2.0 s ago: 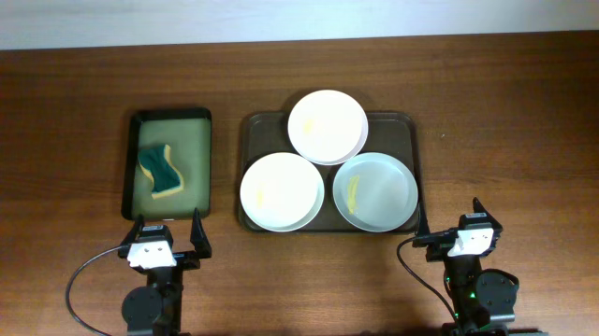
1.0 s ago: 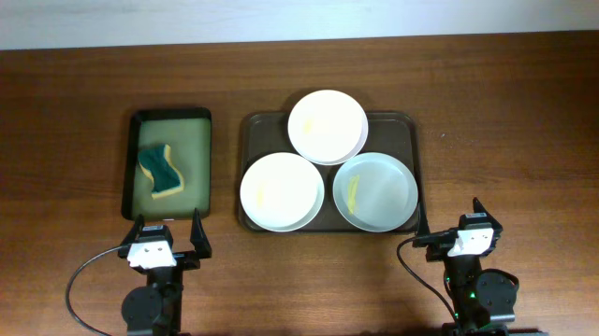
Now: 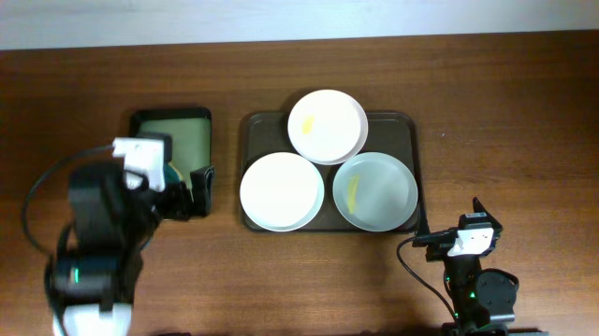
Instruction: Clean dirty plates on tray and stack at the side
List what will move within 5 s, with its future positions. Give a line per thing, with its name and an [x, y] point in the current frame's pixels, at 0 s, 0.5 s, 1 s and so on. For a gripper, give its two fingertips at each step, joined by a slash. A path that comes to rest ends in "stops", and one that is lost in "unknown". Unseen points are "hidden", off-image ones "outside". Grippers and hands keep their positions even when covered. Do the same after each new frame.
green and yellow sponge: [161, 171] [161, 171] [159, 173] [155, 175] [155, 170] [148, 143] [143, 100] [181, 113] [219, 126] [257, 149] [292, 199]
robot's left gripper: [157, 165]/[209, 169] [142, 159]/[184, 142] [151, 190]/[174, 175] [142, 183]/[178, 162] [148, 188]/[180, 168] [147, 147]/[147, 147] [138, 110]/[139, 110] [137, 125]/[137, 124] [168, 140]/[168, 140] [287, 169]/[287, 169] [280, 200]/[308, 197]

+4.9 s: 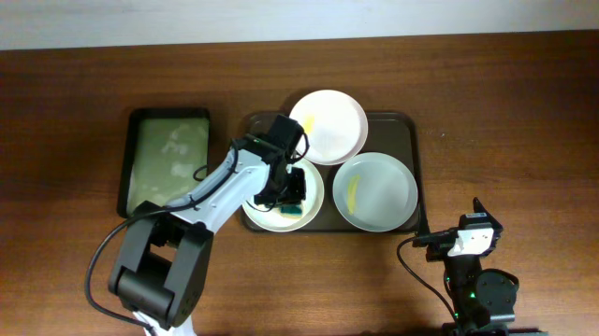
robot's left gripper: [286, 201]/[299, 199] [281, 199]/[305, 197] [278, 197]/[297, 193] [287, 197]/[287, 197] stops
robot's right gripper: [421, 204]/[472, 200] [421, 204]/[472, 200] [421, 204]/[472, 200] [404, 241]/[462, 205] [395, 157]/[437, 133] [347, 138]/[366, 145] [325, 158]/[337, 157] [309, 169]/[319, 169] [307, 178]/[319, 176] [307, 173]/[319, 172] [315, 178]/[326, 175]

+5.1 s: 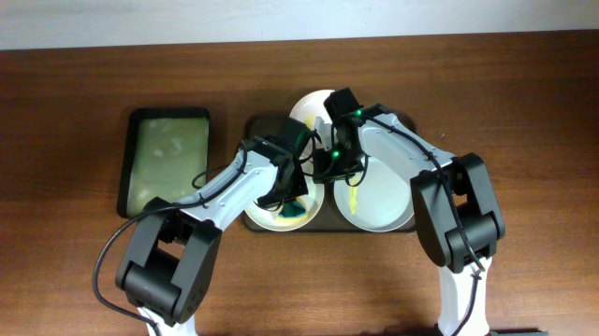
green and yellow sponge: [292, 203] [292, 203] [267, 193] [264, 187] [264, 182] [217, 178] [169, 174] [160, 181] stops
white plate: [284, 192] [284, 191] [282, 189] [281, 189] [283, 187] [289, 168] [296, 149] [285, 141] [305, 122] [367, 124] [456, 141]
robot's left gripper: [287, 196]/[287, 196] [287, 195]/[287, 195] [250, 184]/[250, 184] [269, 165]/[269, 165] [254, 182]/[254, 182] [229, 166]/[229, 166] [162, 164]/[162, 164] [150, 172]/[150, 172] stops
robot's right gripper: [315, 181]/[325, 179] [318, 182]/[318, 182] [318, 181]/[318, 181] [318, 181]/[318, 181] [318, 181]/[318, 181] [320, 181]/[320, 181] [331, 126]/[331, 126] [289, 117]/[289, 117] [310, 131]/[310, 131] [487, 124]/[488, 124] [463, 126]/[475, 134]

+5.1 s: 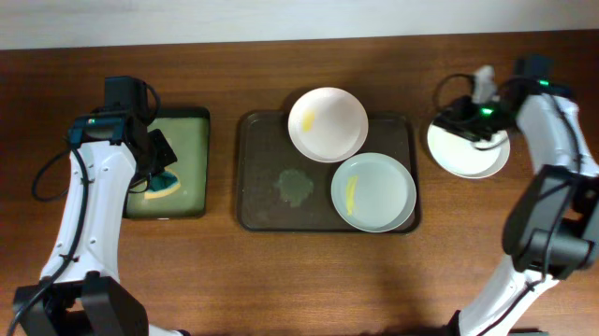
green and yellow sponge: [162, 178] [166, 176] [174, 171] [212, 165] [256, 172] [260, 164] [256, 163] [239, 163] [201, 160] [172, 165] [158, 167]
pale pink plate: [328, 124] [319, 130] [295, 146] [280, 162] [279, 170] [275, 175] [273, 177] [273, 178] [275, 161] [277, 128] [304, 99]
light blue plate: [373, 192] [373, 192] [373, 192] [373, 192] [373, 192] [370, 193] [367, 193] [364, 194] stops
dark serving tray: [328, 172] [328, 172] [328, 172] [328, 172] [328, 172] [325, 172] [322, 173] [319, 173] stops
robot's left gripper: [151, 169]/[151, 169] [153, 168]/[153, 168] [168, 164]/[168, 164] [200, 158]/[200, 158] [273, 166]/[273, 166] [240, 168]/[240, 168] [273, 160]/[273, 160] [231, 170]/[231, 170] [161, 142]/[161, 142] [148, 159]/[148, 159] [150, 159]/[150, 159]
robot's right gripper: [435, 122]/[446, 127] [359, 129]/[374, 130] [328, 141]/[333, 141] [316, 156]/[316, 155] [313, 163]/[314, 163] [311, 164]/[311, 164] [309, 166]/[309, 166] [305, 167]/[305, 167] [332, 133]/[332, 133] [281, 97]/[281, 96] [301, 104]/[301, 104]

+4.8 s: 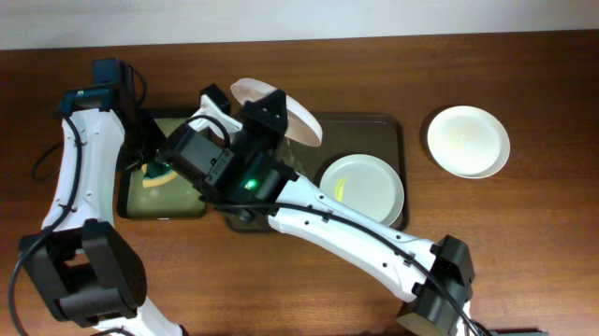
green and yellow sponge: [158, 167] [159, 167] [159, 167] [159, 167] [159, 166] [159, 166] [159, 166] [159, 166] [168, 163] [212, 158] [298, 175]
pale pink plate: [277, 112] [358, 72] [490, 141] [485, 142] [480, 143] [470, 141] stops
light blue plate: [361, 194] [361, 194] [361, 194] [361, 194] [361, 194] [361, 194] [361, 194] [361, 194] [358, 194] [338, 193] [309, 193]
robot's left gripper: [149, 159]/[149, 159] [150, 159]/[150, 159] [150, 159]/[150, 159] [150, 159]/[150, 159] [150, 158]/[150, 158] [150, 156]/[150, 156] [150, 156]/[150, 156] [150, 157]/[150, 157] [152, 156]/[152, 156] [206, 147]/[206, 147] [294, 167]/[294, 167]
robot's right gripper: [283, 93]/[283, 93] [416, 68]/[416, 68] [525, 156]/[529, 160] [473, 140]/[485, 149] [514, 161]/[514, 161] [517, 163]/[517, 163] [443, 163]/[447, 166] [382, 167]/[402, 164] [387, 197]/[399, 196] [378, 196]/[379, 196] [347, 195]/[347, 195]

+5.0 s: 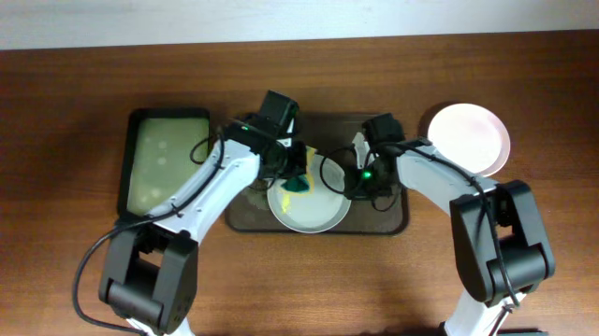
green and yellow sponge: [298, 175] [300, 188] [284, 191] [292, 185] [256, 164] [209, 158] [164, 182] [155, 187] [155, 187] [156, 177] [169, 169]
light blue plate: [309, 193] [310, 193] [305, 192] [306, 192] [307, 193] [303, 176] [292, 134] [317, 142] [446, 129] [472, 135] [470, 140]
robot's left gripper: [294, 167]/[294, 167] [299, 183]/[299, 183] [275, 184]/[275, 184] [285, 166]/[285, 166] [277, 190]/[277, 190] [207, 153]/[207, 153] [143, 177]/[143, 177] [143, 178]/[143, 178] [143, 177]/[143, 177] [143, 176]/[143, 176] [162, 158]/[174, 149]
robot's right gripper: [347, 195]/[347, 195] [348, 190]/[348, 190] [347, 189]/[348, 189] [345, 190]/[346, 190] [346, 189]/[346, 189] [357, 178]/[357, 178] [309, 105]/[310, 105] [319, 125]/[319, 125] [501, 118]/[502, 118] [494, 129]/[524, 151] [436, 140]/[469, 155]

